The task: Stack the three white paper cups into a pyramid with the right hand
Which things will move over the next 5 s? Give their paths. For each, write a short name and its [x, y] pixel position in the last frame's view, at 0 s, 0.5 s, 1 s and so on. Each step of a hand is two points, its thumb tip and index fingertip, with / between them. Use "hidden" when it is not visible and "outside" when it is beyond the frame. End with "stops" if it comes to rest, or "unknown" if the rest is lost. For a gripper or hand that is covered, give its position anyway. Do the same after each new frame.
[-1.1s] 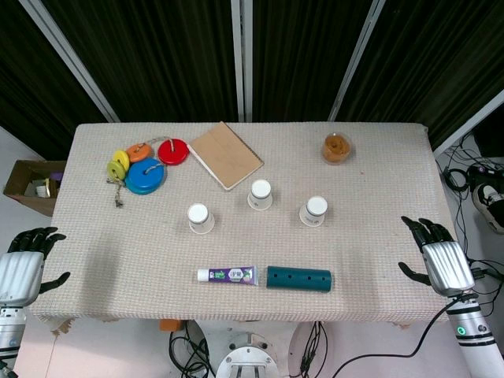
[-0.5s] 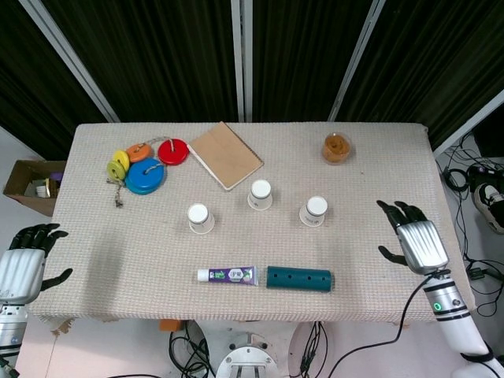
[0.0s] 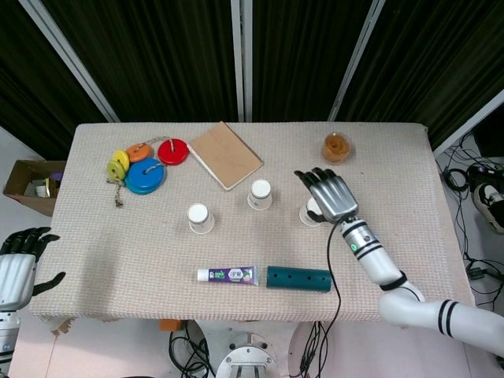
white paper cup: [260, 195] [260, 195] [254, 198] [235, 214] [227, 218] stops
white paper cup: [313, 211] [313, 211] [313, 211] [313, 211] [313, 211] [313, 211] [313, 211] [313, 211] [313, 212] [285, 210] [221, 208]
left robot hand: [65, 273]/[60, 237] [61, 275]/[55, 239] [58, 275]/[52, 239] [56, 276]/[49, 241] [54, 278]/[47, 243] [54, 278]/[47, 243] [55, 277]/[48, 242] [57, 277]/[50, 241] [57, 277]/[50, 242] [56, 278]/[49, 243] [52, 281]/[44, 246]
right robot hand: [308, 212]/[295, 172] [272, 203]/[257, 170] [260, 203]/[248, 180] [242, 217]/[228, 196] [234, 222]/[219, 200] [235, 225]/[214, 199] [285, 221]/[265, 183] [319, 218]/[304, 180] [320, 218]/[310, 192] [295, 217]/[283, 192] [229, 212]/[212, 187]

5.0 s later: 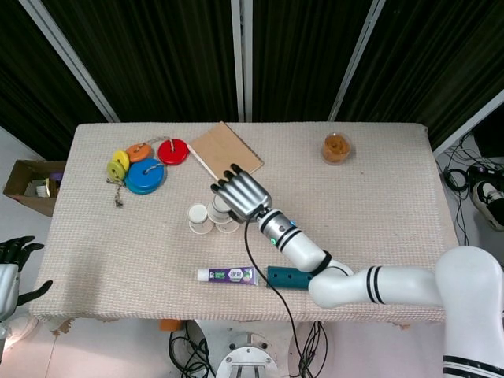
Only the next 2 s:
white paper cup: [221, 208] [209, 209] stops
right robot hand: [229, 212]/[212, 187] [215, 214]/[196, 189] [215, 214]/[195, 188] [213, 216]/[189, 187] [234, 211]/[206, 176]

